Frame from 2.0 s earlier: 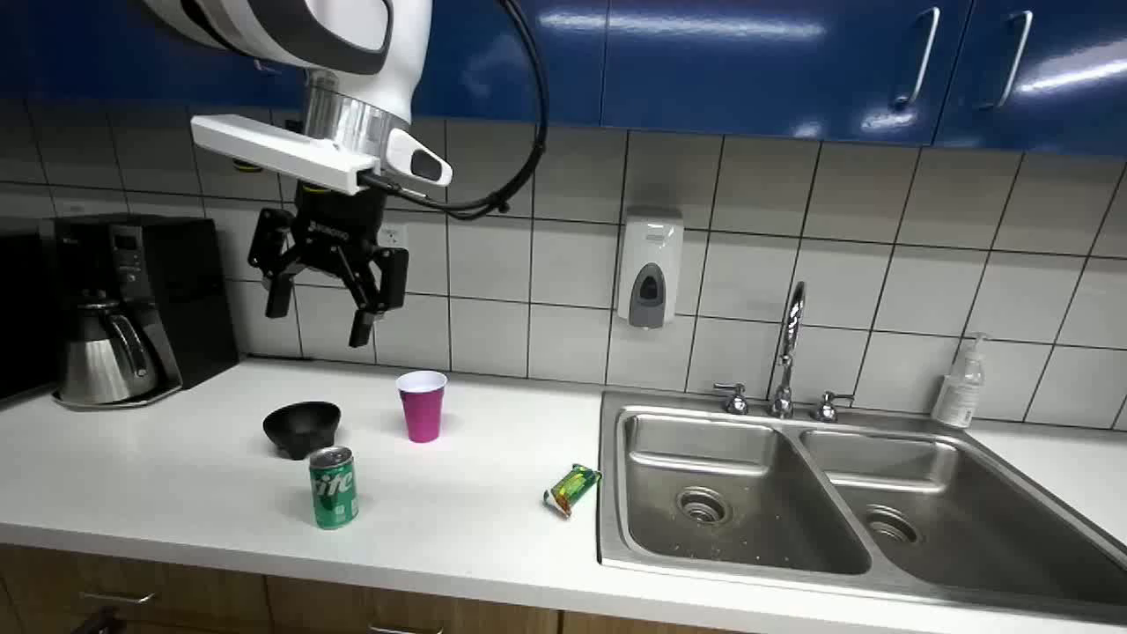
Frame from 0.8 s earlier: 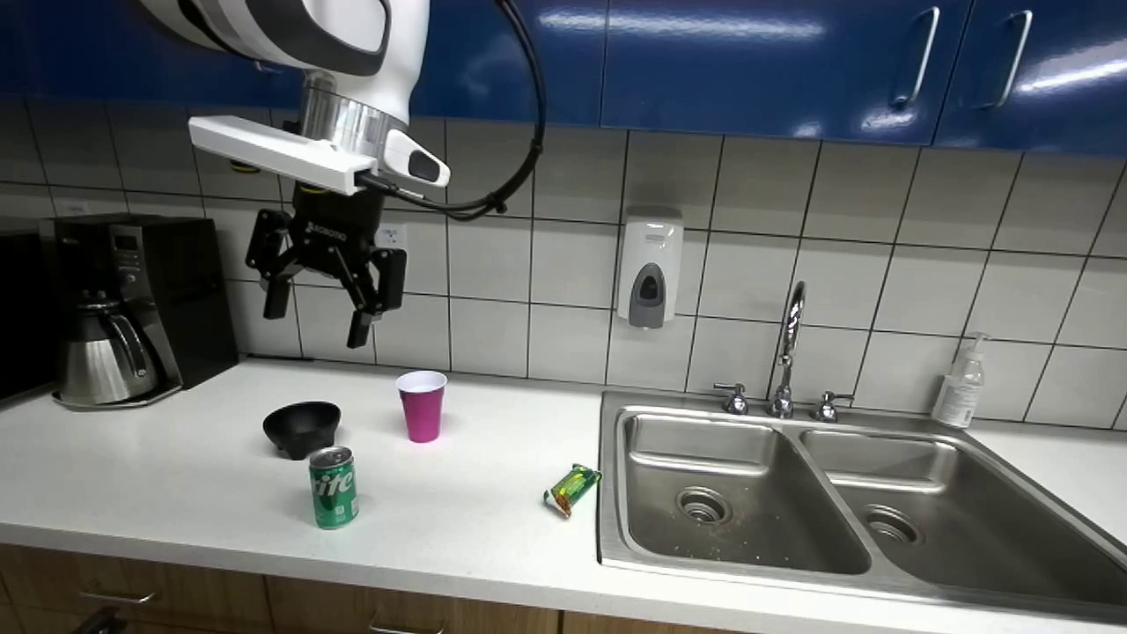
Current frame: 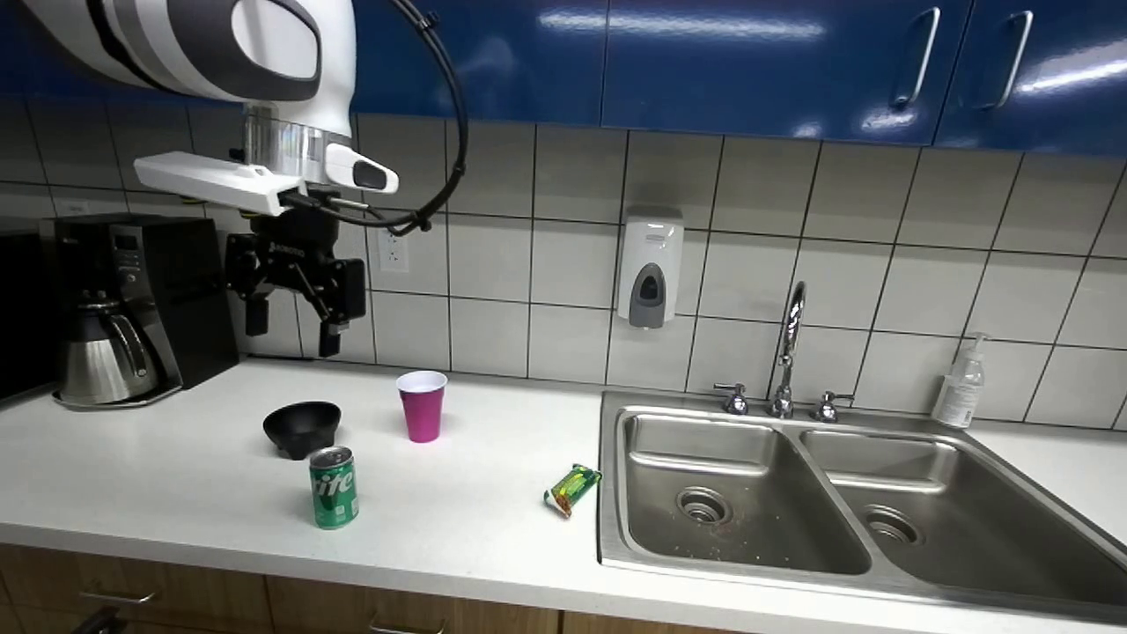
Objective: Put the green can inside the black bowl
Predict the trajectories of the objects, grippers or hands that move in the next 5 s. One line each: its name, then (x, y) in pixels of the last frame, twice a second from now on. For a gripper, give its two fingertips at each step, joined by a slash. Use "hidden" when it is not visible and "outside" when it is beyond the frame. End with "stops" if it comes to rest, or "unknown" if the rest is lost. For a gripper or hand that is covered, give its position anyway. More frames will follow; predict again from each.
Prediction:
gripper: (331, 354)/(260, 336) (313, 356)/(251, 340) (303, 373)/(250, 358) (296, 391)/(252, 376) (305, 413)/(264, 397) (323, 432)/(283, 414) (332, 437)/(294, 420) (346, 449)/(310, 431) (345, 459)/(310, 441) (349, 470)/(314, 452) (348, 481)/(313, 463)

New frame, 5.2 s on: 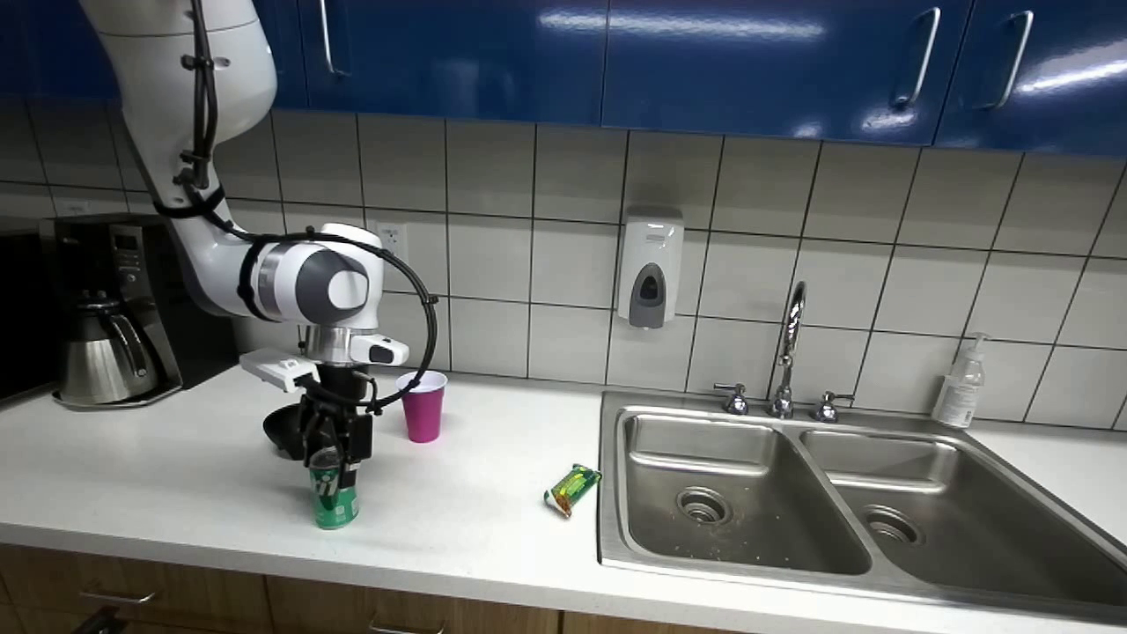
green soda can: (333, 488) (333, 488) (335, 488) (338, 488) (338, 469) (336, 436) (318, 407) (295, 388) (280, 377) (267, 369) (269, 375)
gripper: (347, 486)/(312, 468) (344, 494)/(310, 474) (337, 500)/(313, 487) (338, 500)/(315, 487) (341, 482)/(318, 469) (339, 449)/(314, 437) (321, 420)/(296, 409) (300, 401)/(273, 392) (284, 383)/(254, 375) (272, 379)/(242, 372) (276, 385)/(246, 379)

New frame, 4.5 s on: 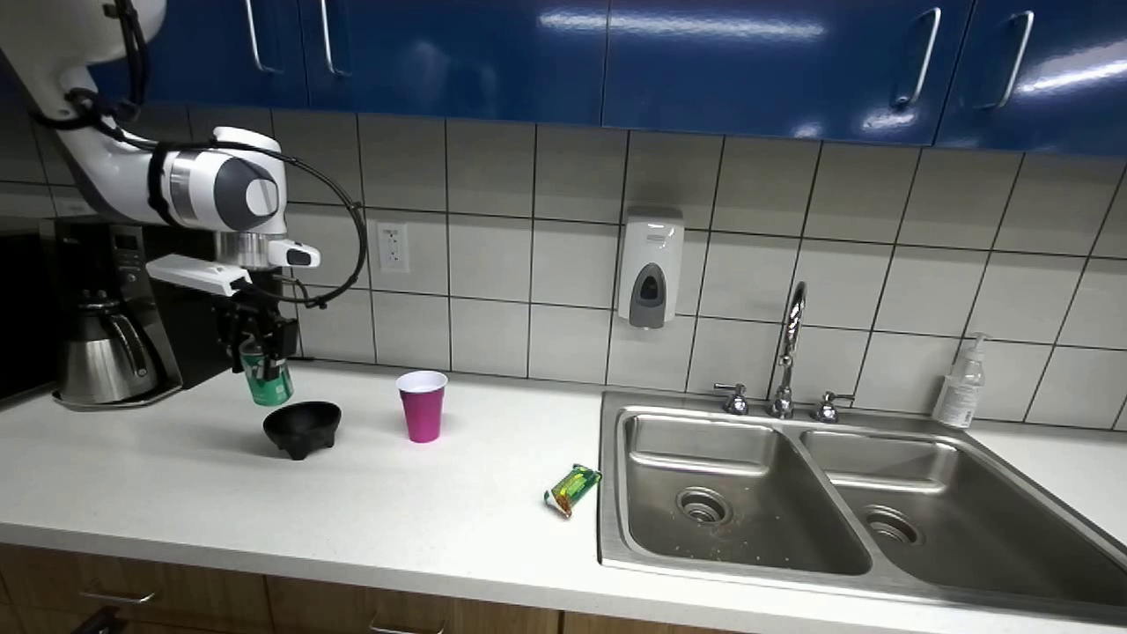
green soda can: (266, 368) (269, 375) (275, 382) (281, 388) (286, 393) (287, 393) (289, 399) (299, 419) stops
gripper: (272, 379)/(242, 372) (276, 385)/(247, 379) (282, 392)/(253, 386) (289, 398)/(261, 392) (293, 401)/(265, 395) (294, 401)/(266, 396) (292, 401)/(265, 395) (301, 392)/(259, 384) (301, 389)/(260, 381) (297, 388)/(253, 380) (295, 389)/(249, 379)

